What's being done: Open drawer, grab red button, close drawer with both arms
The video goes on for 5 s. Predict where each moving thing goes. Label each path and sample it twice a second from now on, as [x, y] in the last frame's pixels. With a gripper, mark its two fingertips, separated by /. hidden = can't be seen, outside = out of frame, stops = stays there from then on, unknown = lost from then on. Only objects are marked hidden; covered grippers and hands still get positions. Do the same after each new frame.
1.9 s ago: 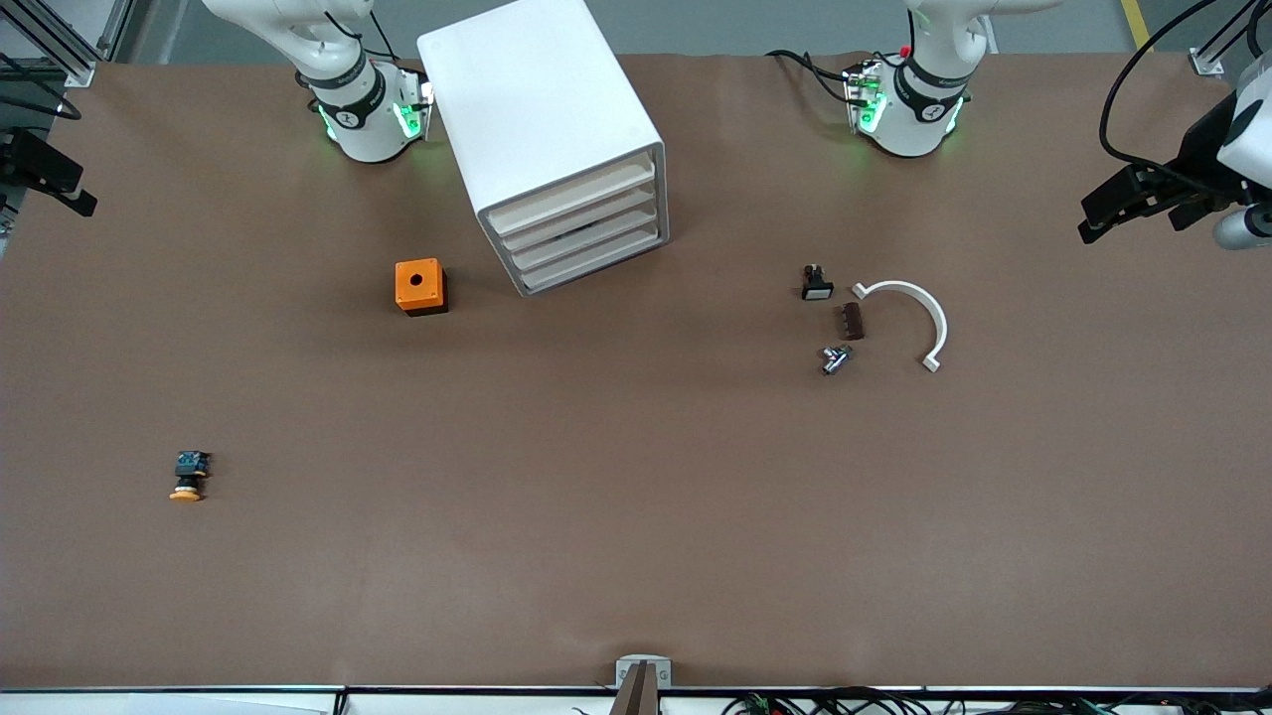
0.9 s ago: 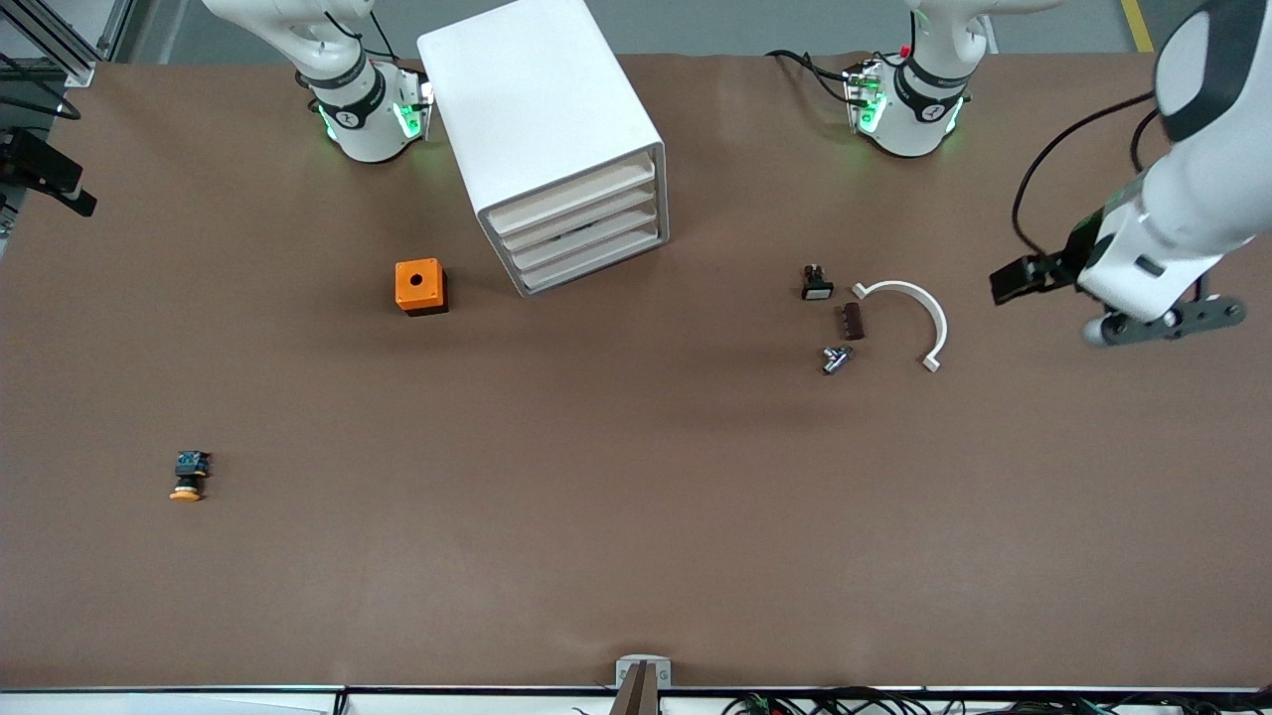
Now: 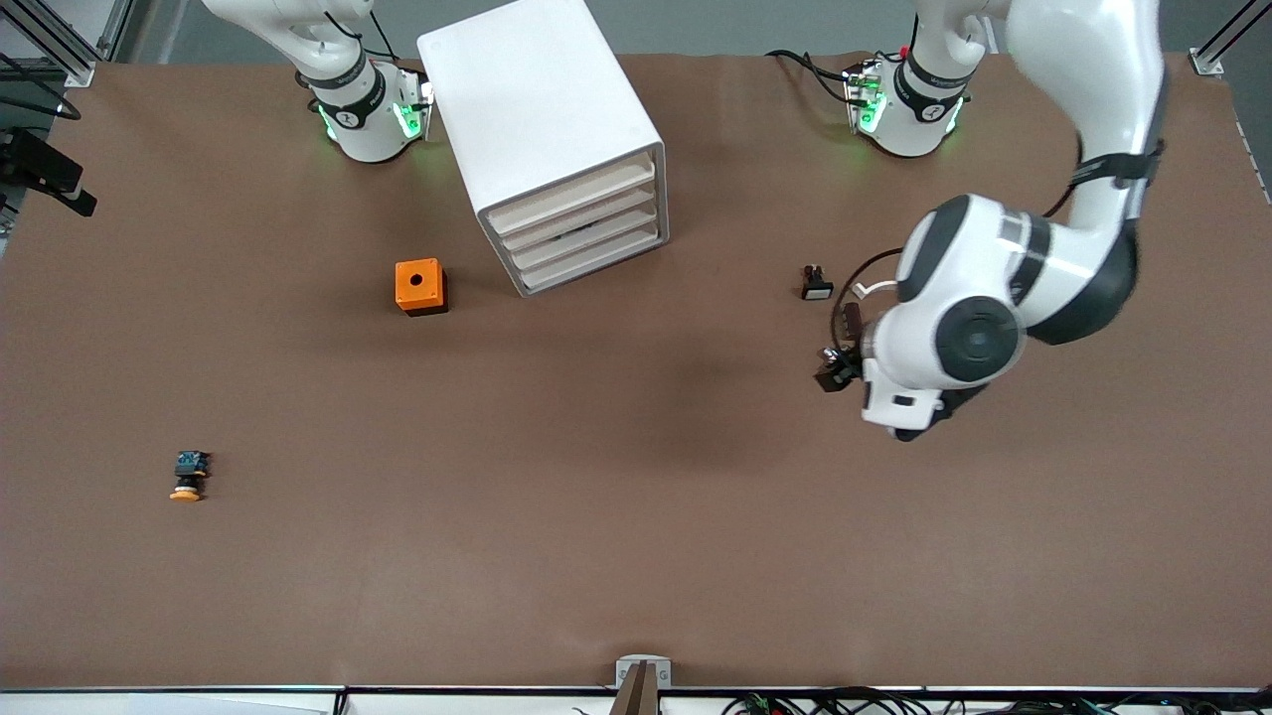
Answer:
white drawer: [551, 159] [551, 159] [551, 159] [551, 159] [551, 159] [551, 159] [551, 159] [551, 159] [553, 164] [577, 212] [587, 232]
robot's left gripper: [831, 368]/[881, 331] [747, 356]/[782, 309] [716, 346]/[735, 292] [682, 334]/[695, 282] [643, 316]/[648, 272] [616, 271]/[608, 236] [611, 236]/[603, 208] [599, 215]/[595, 201] [598, 211]/[596, 206] [625, 265]/[624, 259] [639, 288]/[638, 282]
robot's right gripper: [5, 206]/[90, 209] [6, 207]/[91, 209] [5, 206]/[90, 209] [17, 200]/[98, 205] [22, 201]/[104, 205] [18, 205]/[102, 206] [14, 206]/[98, 206] [4, 204]/[89, 204] [23, 227]/[104, 228] [51, 265]/[128, 263] [73, 298]/[145, 301]

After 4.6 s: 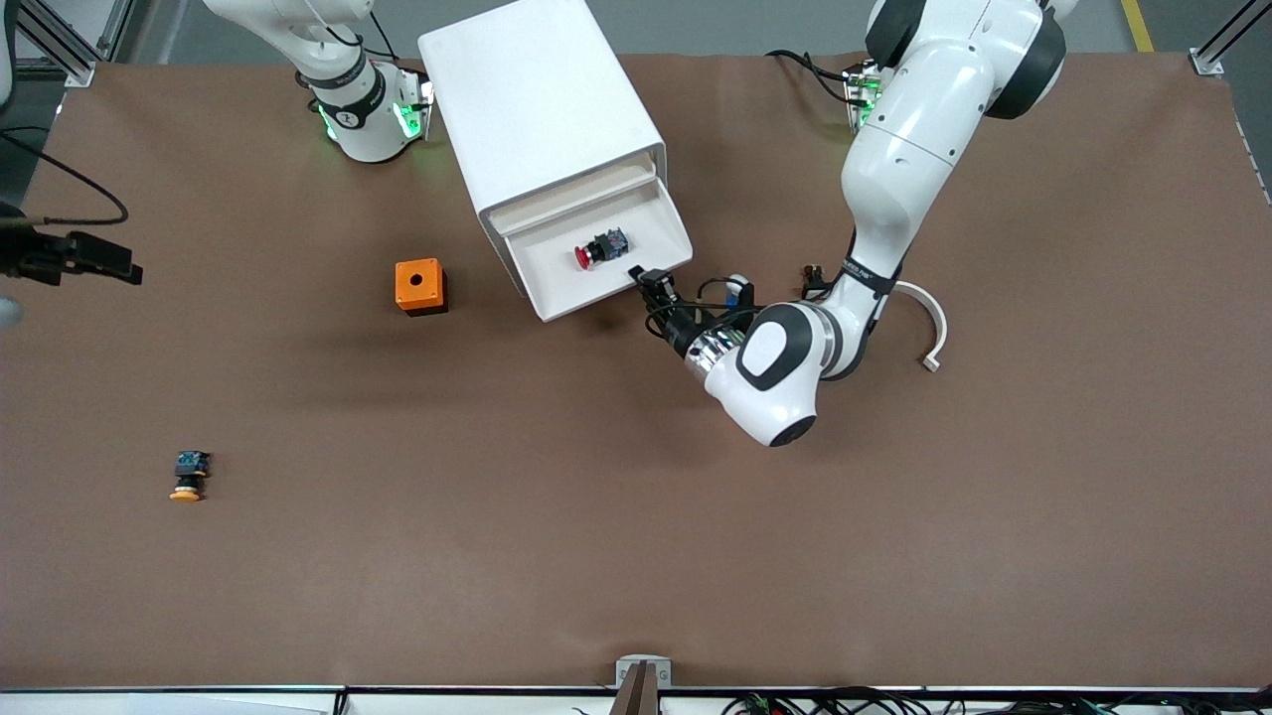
red push button: [600, 248] [602, 255] [605, 261] [606, 266] [606, 266] [606, 266] [606, 266] [606, 266] [606, 266] [608, 268] [587, 278]
robot's left gripper: [632, 274]/[631, 268] [643, 296]/[642, 286] [673, 344]/[668, 306] [730, 394]/[725, 350] [785, 417]/[781, 366] [817, 420]/[818, 361] [850, 419]/[870, 359] [824, 422]/[863, 376] [797, 431]/[843, 394] [742, 415]/[795, 391] [722, 400]/[775, 379]
robot's right gripper: [61, 276]/[136, 275] [83, 296]/[154, 305] [250, 284]/[309, 319] [414, 292]/[455, 341] [513, 296]/[546, 346] [564, 256]/[595, 305] [581, 233]/[612, 279] [591, 232]/[621, 277] [598, 239]/[625, 281] [604, 251]/[619, 274] [604, 258]/[617, 277]

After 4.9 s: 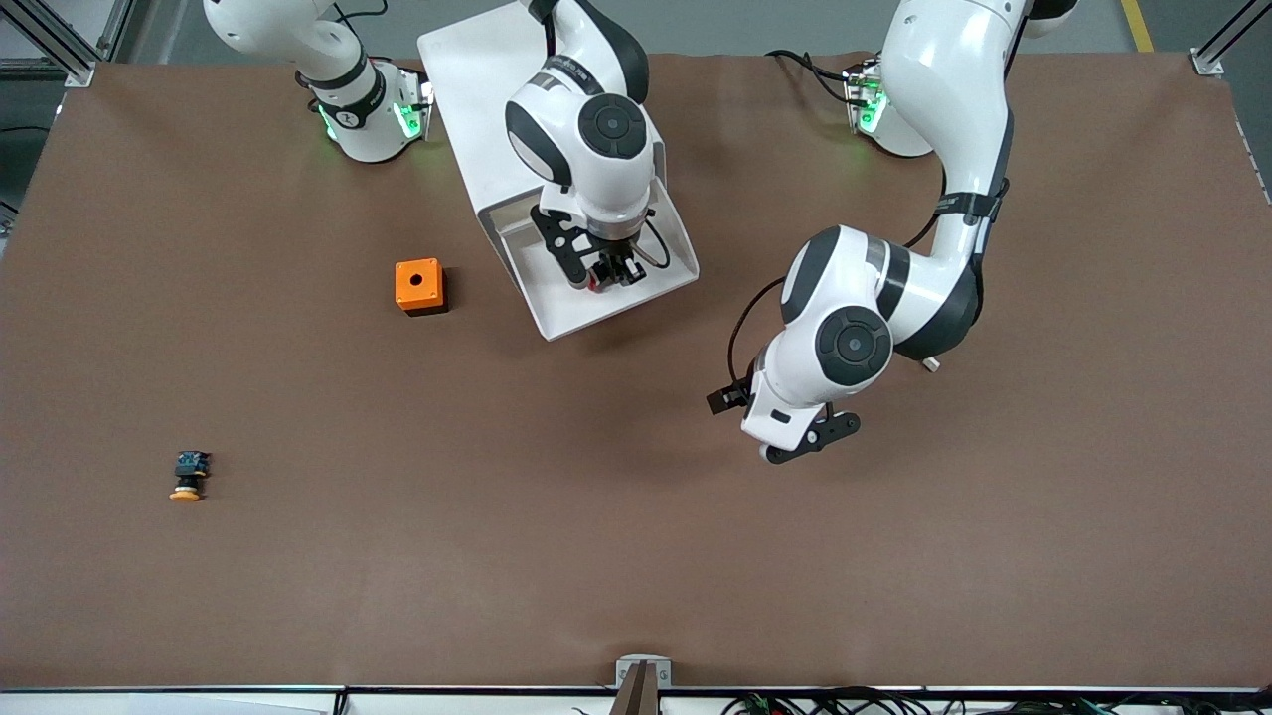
white drawer: [592, 244] [592, 244] [588, 236] [569, 198] [553, 165] stops
red push button: [608, 270] [509, 308] [379, 354] [250, 401] [226, 429] [238, 454] [242, 468] [247, 471] stops
robot's left gripper: [723, 401]/[776, 379] [697, 389]/[750, 373] [622, 341]/[675, 333] [580, 292]/[632, 282] [565, 249]/[615, 236] [565, 244]/[614, 230] [612, 311]/[663, 288] [743, 394]/[794, 360] [891, 403]/[949, 371] [1036, 342]/[1103, 318] [1094, 274]/[1168, 259]
robot's right gripper: [606, 256]/[619, 275] [539, 270]/[558, 290] [377, 335]/[401, 348] [235, 388]/[261, 393] [216, 422]/[240, 424] [231, 445]/[254, 446] [233, 461]/[256, 463] [240, 464]/[263, 466] [222, 468]/[266, 472] [194, 445]/[249, 449] [133, 385]/[196, 387]

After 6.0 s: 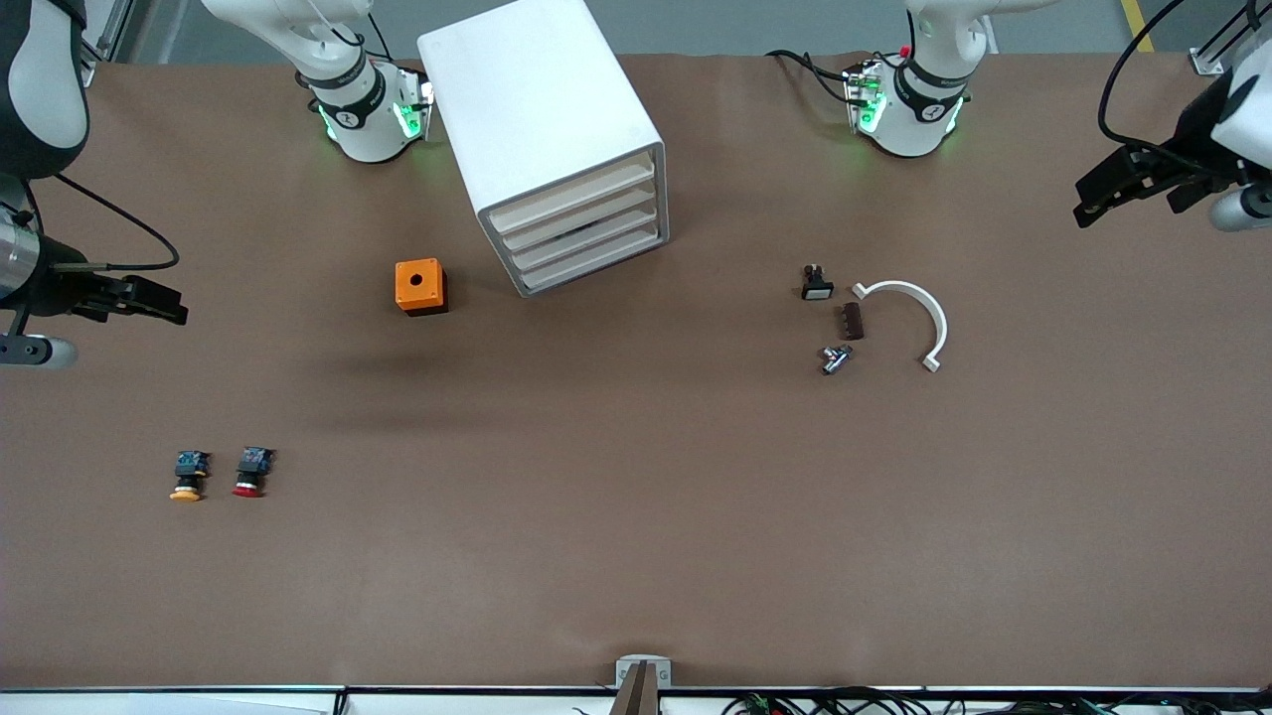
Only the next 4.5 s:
robot's right gripper: [109, 314]/[182, 316] [98, 313]/[171, 317] [54, 298]/[133, 303] [36, 283]/[116, 289] [9, 233]/[93, 239] [27, 210]/[108, 216] stops

